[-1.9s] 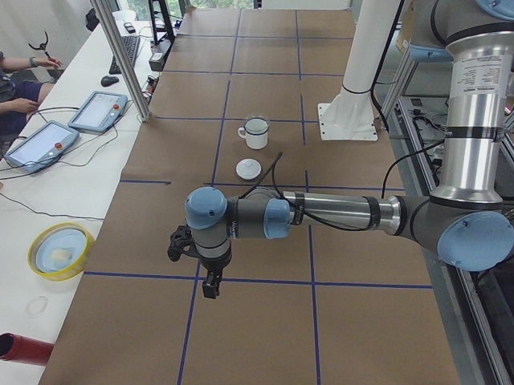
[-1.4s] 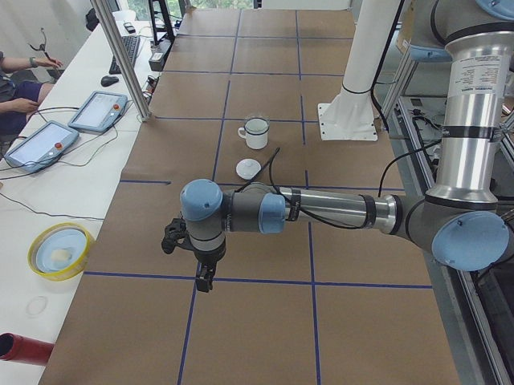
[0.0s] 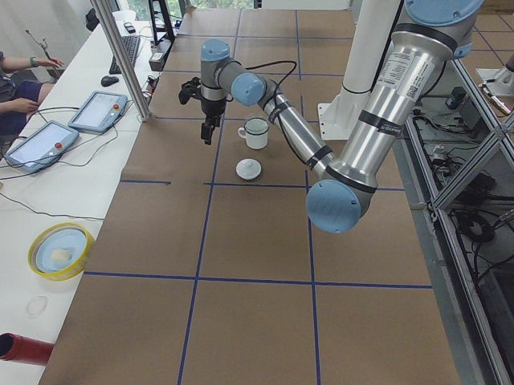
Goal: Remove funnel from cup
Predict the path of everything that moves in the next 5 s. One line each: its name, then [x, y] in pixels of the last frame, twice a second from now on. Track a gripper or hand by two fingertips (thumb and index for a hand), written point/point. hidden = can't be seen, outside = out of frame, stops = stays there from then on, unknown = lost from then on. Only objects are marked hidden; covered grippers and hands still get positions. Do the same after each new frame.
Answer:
clear glass funnel: [256, 125] [256, 125] [256, 125] [256, 125] [256, 125] [256, 125] [257, 123] [254, 118] [241, 113] [229, 108] [210, 116]
human hand on the right: [55, 60]/[63, 64] [55, 60]/[63, 64] [55, 60]/[63, 64] [55, 59]/[63, 63] [55, 59]/[63, 63] [55, 59]/[63, 63] [55, 59]/[62, 63] [54, 60]/[62, 64] [54, 63]/[61, 68] [54, 67]/[60, 73] [54, 70]/[61, 75]
robot's left gripper: [209, 144]/[217, 128] [230, 127]/[235, 112] [247, 117]/[249, 102] [257, 119]/[258, 107] [258, 120]/[258, 112] [257, 121]/[258, 117] [258, 117]/[258, 116] [262, 109]/[262, 108] [260, 96]/[260, 95] [233, 94]/[233, 93] [201, 108]/[200, 107]

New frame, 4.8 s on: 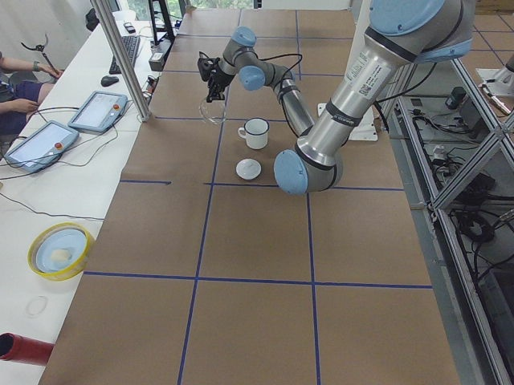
clear glass funnel: [213, 111] [204, 128] [195, 144] [194, 149] [195, 151] stops
robot's left gripper: [209, 103]/[209, 102] [188, 123]/[188, 122] [186, 137]/[185, 136] [189, 143]/[188, 142] [189, 145]/[188, 143] [195, 151]/[186, 136] [201, 144]/[193, 126] [220, 148]/[215, 130] [234, 153]/[233, 136] [238, 165]/[239, 149] [239, 168]/[240, 152]

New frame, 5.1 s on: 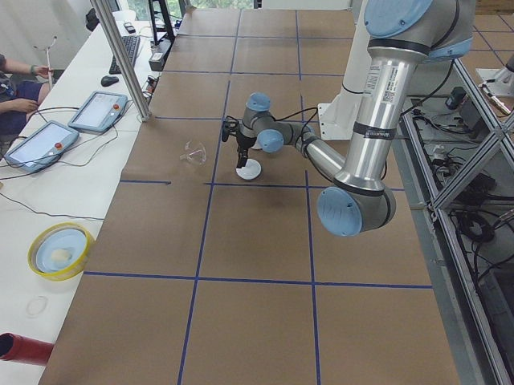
round white lid: [248, 168] [248, 168] [248, 168] [248, 168] [248, 168] [248, 168] [248, 167] [250, 156] [252, 143] [252, 132] [251, 121]
green-handled reacher tool: [50, 72] [37, 80] [30, 83] [35, 76] [36, 75] [36, 77] [30, 83] [22, 90] [22, 91] [26, 86] [31, 82]
human hand on the left: [36, 102]/[38, 107] [29, 94]/[34, 97] [24, 89]/[31, 91] [22, 87]/[29, 89] [23, 89]/[29, 92] [24, 94]/[30, 97] [22, 93]/[29, 95] [19, 90]/[27, 91] stops
human hand on the right: [48, 69]/[52, 74] [43, 72]/[48, 77] [41, 72]/[48, 77] [45, 64]/[53, 68] [46, 62]/[54, 67] [46, 64]/[53, 69] [39, 71]/[45, 76] [32, 77]/[37, 82] [33, 76]/[38, 81] [38, 72]/[44, 77] [44, 68]/[51, 72]
robot's left gripper: [239, 168]/[240, 153] [241, 170]/[241, 157] [248, 170]/[248, 157] [249, 168]/[249, 158] [249, 169]/[249, 161] [249, 168]/[249, 160] [249, 168]/[249, 162] [250, 158]/[250, 152] [254, 128]/[254, 122] [253, 111]/[251, 106] [252, 115]/[251, 110]

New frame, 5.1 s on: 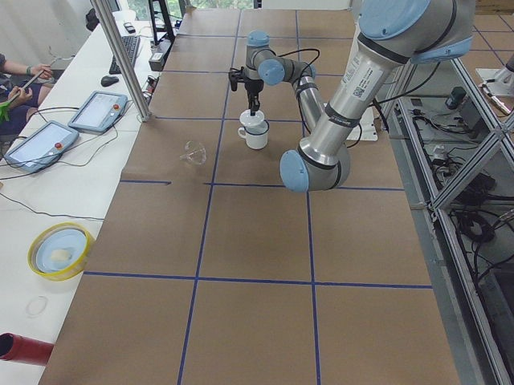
green-handled reacher tool: [32, 81] [33, 84] [34, 87] [35, 88] [35, 87] [36, 85] [33, 88] [29, 90] [26, 89] [22, 88] [20, 90]
human hand on the left: [23, 89]/[31, 91] [24, 94]/[31, 95] [25, 99]/[31, 100] [25, 101]/[31, 103] [24, 100]/[31, 102] [23, 99]/[31, 101] [23, 97]/[30, 100] [22, 94]/[29, 97] [21, 92]/[29, 94] stops
human hand on the right: [45, 67]/[52, 71] [47, 65]/[54, 70] [48, 64]/[56, 69] [49, 64]/[57, 69] [49, 66]/[56, 70] [47, 67]/[54, 71] [45, 70]/[52, 74] [44, 72]/[51, 76] [42, 73]/[49, 78] [40, 75]/[47, 80] [35, 79]/[42, 83]
robot's left gripper: [253, 116]/[251, 111] [255, 119]/[254, 114] [256, 120]/[255, 115] [257, 121]/[255, 116] [257, 121]/[256, 116] [258, 124]/[255, 112] [259, 123]/[255, 110] [260, 113]/[256, 99] [256, 111]/[253, 96] [252, 111]/[248, 96] [250, 115]/[246, 100]

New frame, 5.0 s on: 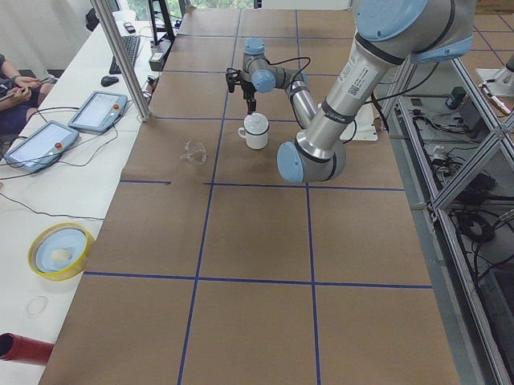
green-handled reacher tool: [20, 90] [21, 89] [21, 89] [25, 86] [33, 82] [34, 76] [32, 67] [25, 64] [25, 66] [27, 69] [28, 72]
human hand on the left: [21, 89]/[29, 91] [22, 88]/[29, 91] [22, 87]/[30, 90] [23, 89]/[30, 91] [24, 92]/[31, 95] [23, 91]/[30, 93] [20, 86]/[28, 88] [14, 82]/[21, 85] [15, 84]/[22, 87] [17, 87]/[25, 91] [19, 91]/[27, 95]
human hand on the right: [35, 79]/[42, 83] [36, 77]/[42, 81] [37, 74]/[43, 79] [40, 70]/[47, 75] [46, 64]/[53, 68] [42, 66]/[49, 70] [32, 72]/[36, 78] [25, 76]/[29, 82] [26, 75]/[31, 81] [29, 73]/[34, 78] [32, 71]/[37, 76]
robot's left gripper: [250, 115]/[246, 100] [251, 116]/[247, 102] [254, 116]/[250, 102] [253, 108]/[249, 93] [240, 109]/[239, 93] [216, 130]/[221, 114] [198, 179]/[206, 160] [201, 239]/[209, 215] [216, 275]/[225, 248] [228, 285]/[234, 256] [229, 284]/[235, 255]

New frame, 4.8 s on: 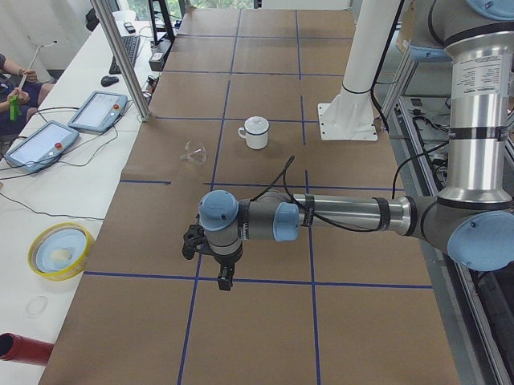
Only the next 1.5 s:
green-handled reacher tool: [28, 71] [28, 75] [28, 79] [27, 83]
human hand on the left: [19, 90]/[27, 94] [20, 95]/[27, 98] [20, 100]/[28, 103] [21, 103]/[29, 107]

